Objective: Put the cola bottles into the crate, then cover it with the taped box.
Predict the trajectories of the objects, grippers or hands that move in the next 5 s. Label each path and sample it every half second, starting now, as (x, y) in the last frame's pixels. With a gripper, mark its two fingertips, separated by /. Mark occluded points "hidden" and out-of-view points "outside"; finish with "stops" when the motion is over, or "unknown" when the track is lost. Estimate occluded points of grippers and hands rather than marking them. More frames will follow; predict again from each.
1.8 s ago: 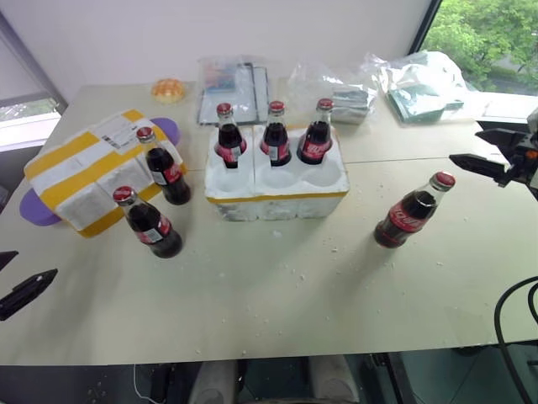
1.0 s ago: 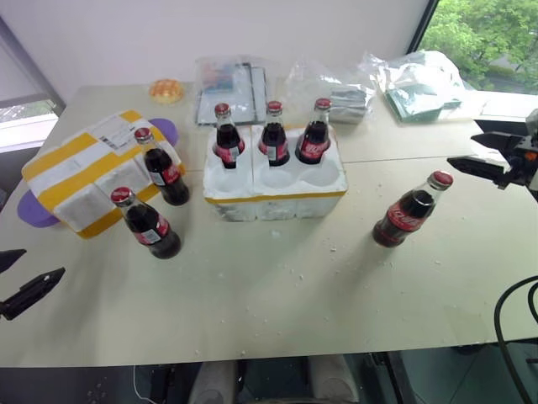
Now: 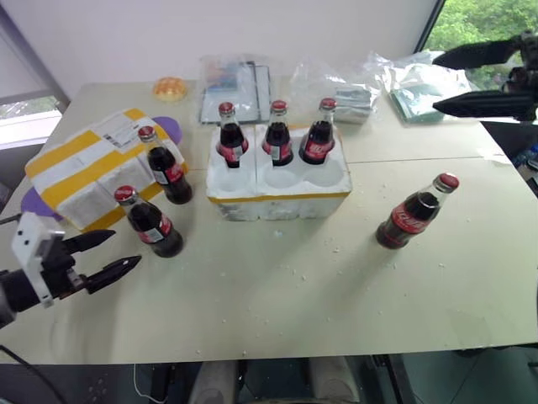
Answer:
glass cola bottle: (150, 224) (150, 224) (150, 224) (146, 219) (181, 178) (250, 126) (284, 139) (295, 162) (292, 166) stops
glass cola bottle: (166, 168) (168, 167) (170, 166) (172, 165) (172, 165) (172, 165) (172, 165) (178, 162) stops
glass cola bottle: (410, 212) (414, 213) (418, 214) (421, 215) (421, 215) (421, 215) (421, 215) (427, 217) stops
white foam box with yellow tape: (102, 173) (105, 171) (108, 169) (110, 167) (110, 167) (110, 167) (110, 167) (116, 163) stops
left gripper: (115, 231)/(141, 257) (129, 226)/(154, 249) (143, 220)/(166, 242) (150, 212)/(174, 233) (184, 174)/(211, 199) (256, 123)/(281, 152) (289, 139)/(309, 162) (297, 150)/(315, 177) (230, 140)/(254, 174) (193, 142)/(220, 170) (168, 149)/(197, 166)
right gripper: (432, 62)/(432, 105) (417, 77)/(426, 127) (401, 92)/(420, 148) (388, 105)/(413, 164) (386, 103)/(405, 158) (389, 99)/(398, 148) (393, 113)/(395, 157) (392, 113)/(391, 156) (387, 114)/(385, 156) (384, 112)/(382, 153) (382, 108)/(380, 150)

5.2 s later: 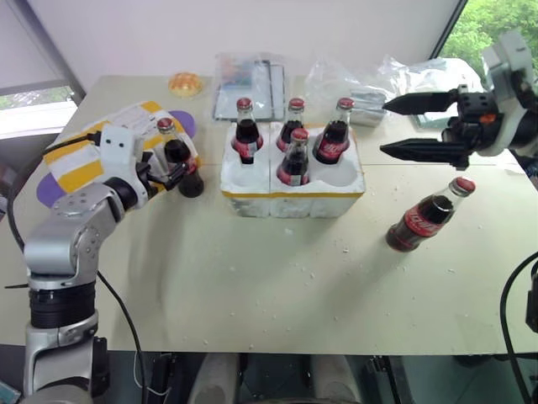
glass cola bottle: (180, 161) (180, 161) (180, 161) (187, 66) (240, 114) (248, 141) (247, 158) (243, 166) stops
left gripper: (158, 151)/(187, 165) (174, 153)/(205, 164) (177, 155)/(203, 166) (193, 72)/(225, 87) (245, 117)/(266, 138) (250, 145)/(270, 169) (251, 151)/(270, 178) (236, 116)/(253, 143) (266, 121)/(274, 154) (282, 143)/(288, 178) (291, 156)/(294, 195)
right gripper: (382, 107)/(379, 148) (382, 107)/(379, 148) (384, 108)/(380, 149) (383, 108)/(378, 149) (389, 113)/(382, 152) (389, 113)/(382, 152) (388, 111)/(380, 151) (402, 99)/(390, 140) (483, 119)/(454, 152) (502, 220)/(468, 243) (459, 222)/(424, 234)

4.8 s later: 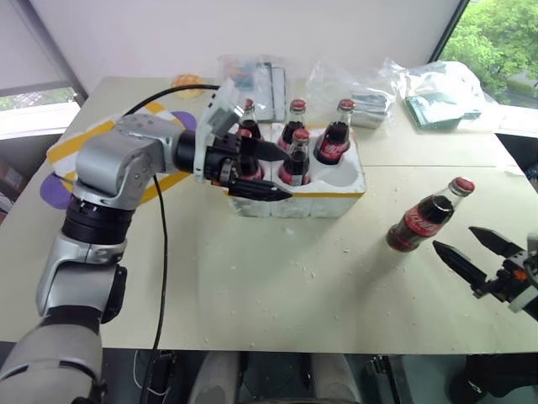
glass cola bottle: (428, 217) (428, 217) (434, 202) (419, 143) (371, 126) (345, 153) (335, 165) stops
left gripper: (290, 157)/(293, 195) (292, 155)/(295, 194) (291, 155)/(296, 194) (285, 155)/(292, 194) (272, 150)/(282, 188) (265, 146)/(277, 184) (229, 151)/(242, 187) (151, 164)/(164, 193) (73, 176)/(87, 198) (45, 179)/(58, 196) (47, 172)/(58, 187)
right gripper: (469, 227)/(433, 242) (444, 213)/(410, 223) (432, 190)/(401, 199) (413, 136)/(384, 146) (364, 122)/(338, 136) (338, 139)/(313, 159) (339, 135)/(318, 163) (364, 122)/(348, 156) (389, 108)/(379, 148) (402, 102)/(393, 144) (406, 104)/(394, 144)

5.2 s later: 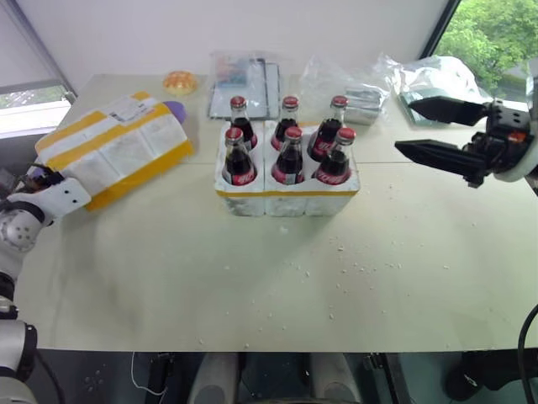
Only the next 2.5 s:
white foam box with yellow tape: (114, 150) (134, 17) (298, 49) (311, 90) (297, 120) (290, 136)
left gripper: (47, 169)/(57, 183) (36, 19)/(46, 35) (195, 35)/(200, 52) (209, 74)/(214, 93) (194, 88)/(208, 139) (150, 125)/(170, 173)
right gripper: (408, 104)/(394, 144) (419, 115)/(403, 152) (430, 114)/(409, 148) (428, 102)/(404, 135) (425, 109)/(404, 139) (432, 124)/(414, 155)

